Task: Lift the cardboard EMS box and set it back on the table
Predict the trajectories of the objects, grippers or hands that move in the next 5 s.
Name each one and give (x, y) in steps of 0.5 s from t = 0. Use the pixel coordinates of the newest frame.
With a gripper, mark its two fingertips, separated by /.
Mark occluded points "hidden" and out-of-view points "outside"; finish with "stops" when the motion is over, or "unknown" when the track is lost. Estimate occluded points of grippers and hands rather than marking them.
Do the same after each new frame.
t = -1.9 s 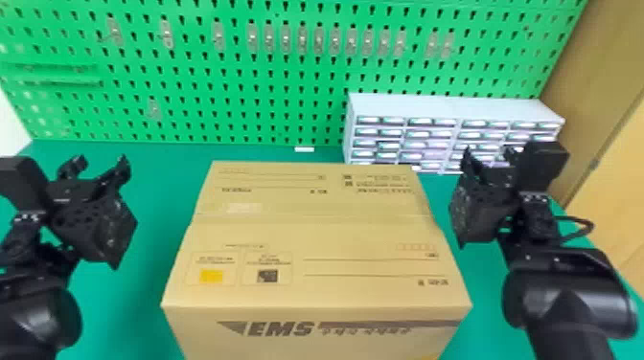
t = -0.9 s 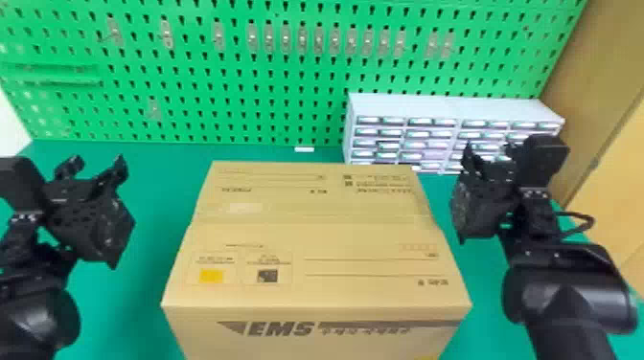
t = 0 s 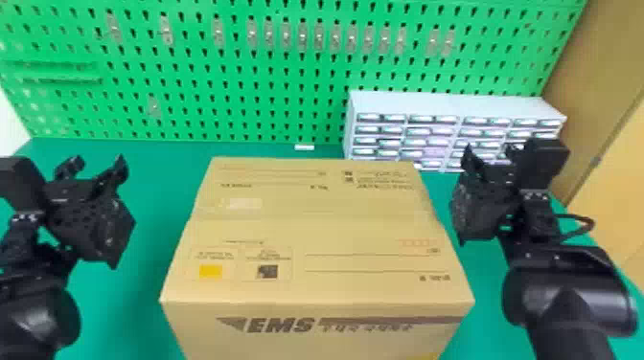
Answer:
cardboard EMS box: (316, 264) (317, 258) (318, 251) (319, 245) (319, 243) (319, 240) (319, 240) (319, 240) (319, 240) (319, 240) (312, 240)
left gripper: (77, 158)/(121, 157) (77, 159)/(121, 158) (77, 159)/(121, 157) (77, 159)/(121, 157) (76, 158)/(120, 156) (75, 157)/(119, 156) (82, 169)/(125, 168) (84, 168)/(127, 167) (84, 166)/(127, 165) (86, 165)/(129, 164) (94, 163)/(137, 162)
right gripper: (468, 147)/(508, 146) (467, 147)/(508, 146) (465, 148)/(506, 147) (464, 148)/(505, 148) (463, 149)/(505, 149) (462, 150)/(504, 150) (467, 161)/(508, 162) (470, 164)/(511, 166) (476, 166)/(516, 170) (474, 165)/(515, 170) (463, 162)/(503, 167)

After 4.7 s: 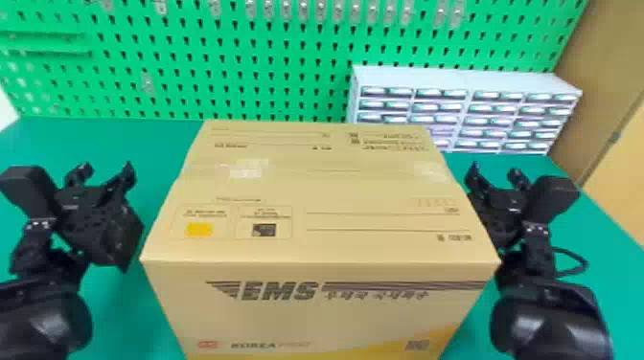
cardboard EMS box: (319, 240) (307, 239) (294, 239) (287, 238) (283, 237) (280, 236) (279, 233) (278, 223) (277, 214) stops
left gripper: (87, 165)/(130, 164) (99, 162)/(141, 161) (111, 159)/(153, 158) (118, 159)/(159, 159) (120, 157)/(162, 157) (119, 156)/(160, 156) (116, 148)/(157, 148) (111, 135)/(154, 135) (106, 121)/(150, 121) (104, 117)/(149, 117) (103, 114)/(147, 114)
right gripper: (473, 165)/(514, 170) (456, 161)/(496, 165) (439, 157)/(479, 160) (430, 156)/(469, 159) (426, 154)/(465, 157) (424, 152)/(462, 155) (423, 143)/(462, 146) (423, 125)/(463, 127) (423, 107)/(464, 109) (423, 104)/(464, 105) (423, 101)/(464, 102)

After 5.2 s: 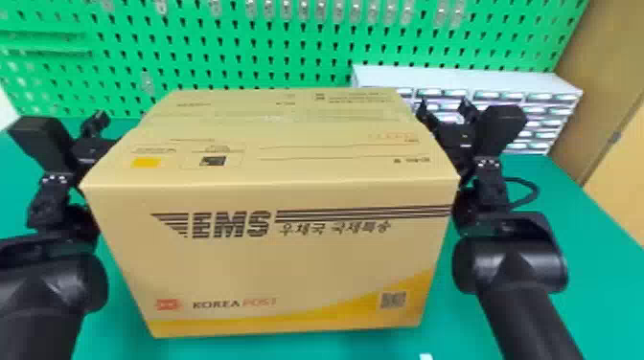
cardboard EMS box: (277, 208) (277, 208) (277, 208) (278, 219) (280, 229) stops
left gripper: (103, 113)/(147, 113) (103, 113)/(147, 113) (104, 113)/(148, 113) (106, 123)/(151, 123) (114, 142)/(157, 143) (118, 153)/(160, 155) (101, 158)/(144, 159) (83, 161)/(127, 161) (71, 164)/(115, 163) stops
right gripper: (423, 100)/(464, 101) (422, 100)/(464, 101) (422, 101)/(464, 102) (420, 115)/(461, 114) (420, 133)/(460, 133) (418, 149)/(457, 151) (432, 159)/(472, 161) (454, 163)/(495, 164) (473, 164)/(515, 167) (473, 160)/(515, 162) (473, 157)/(515, 159)

